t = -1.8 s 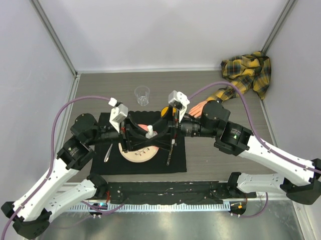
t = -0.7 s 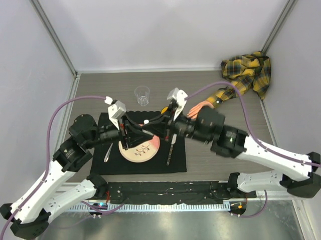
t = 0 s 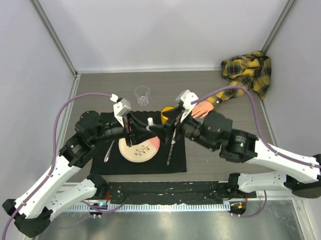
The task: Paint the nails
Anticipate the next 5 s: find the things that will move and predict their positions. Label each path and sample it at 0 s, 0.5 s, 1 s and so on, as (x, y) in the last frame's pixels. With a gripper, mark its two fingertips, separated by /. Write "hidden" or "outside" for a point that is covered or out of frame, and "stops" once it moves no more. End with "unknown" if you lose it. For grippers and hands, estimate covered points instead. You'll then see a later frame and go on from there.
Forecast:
clear nail polish bottle with white cap: (151, 125) (151, 133) (151, 140) (148, 125) (149, 133) (149, 142) (147, 132) (142, 120) (146, 131) (151, 142) (148, 130)
robot's left gripper: (154, 130)/(156, 134) (156, 143)/(155, 148) (155, 145)/(154, 149) (150, 128)/(153, 131) (150, 132)/(152, 135) (153, 146)/(153, 150) (151, 133)/(152, 137) (146, 124)/(149, 127) (152, 140)/(153, 144) (154, 148)/(154, 152) (148, 128)/(151, 130)
robot's right gripper: (149, 128)/(161, 114) (151, 143)/(152, 130) (146, 138)/(146, 136) (146, 123)/(148, 122) (150, 127)/(161, 115) (148, 140)/(147, 132) (145, 128)/(145, 128) (143, 120)/(148, 117) (153, 131)/(158, 121) (150, 141)/(149, 139) (146, 122)/(147, 122)

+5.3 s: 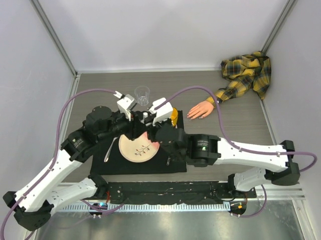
clear nail polish bottle with white cap: (145, 119) (148, 140) (150, 145) (145, 134) (142, 126) (148, 142) (148, 148) (139, 132) (141, 136) (144, 143) (144, 143)
robot's left gripper: (146, 124)/(149, 126) (150, 143)/(151, 147) (153, 149)/(153, 153) (146, 129)/(148, 132) (143, 129)/(145, 132) (152, 148)/(152, 153) (152, 153)/(151, 157) (142, 130)/(144, 133) (144, 137)/(145, 141) (147, 145)/(147, 149) (145, 146)/(146, 151)
robot's right gripper: (145, 121)/(152, 118) (152, 138)/(154, 128) (148, 143)/(147, 137) (141, 123)/(142, 122) (139, 130)/(145, 125) (148, 144)/(150, 133) (141, 147)/(141, 142) (135, 125)/(137, 123) (141, 134)/(148, 124) (140, 144)/(143, 134) (141, 139)/(141, 139)

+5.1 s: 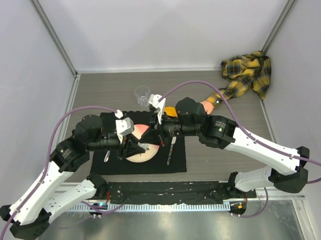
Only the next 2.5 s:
clear nail polish bottle with white cap: (143, 143) (208, 125) hidden hidden hidden (237, 140)
robot's left gripper: (144, 145)/(145, 150) (117, 117)/(133, 131) (116, 117)/(133, 131) (115, 118)/(132, 132) (115, 119)/(132, 133) (105, 112)/(125, 121)
robot's right gripper: (141, 138)/(141, 137) (211, 117)/(213, 118) (243, 134)/(244, 135) (241, 135)/(244, 137) (237, 129)/(246, 136) (240, 94)/(256, 104)

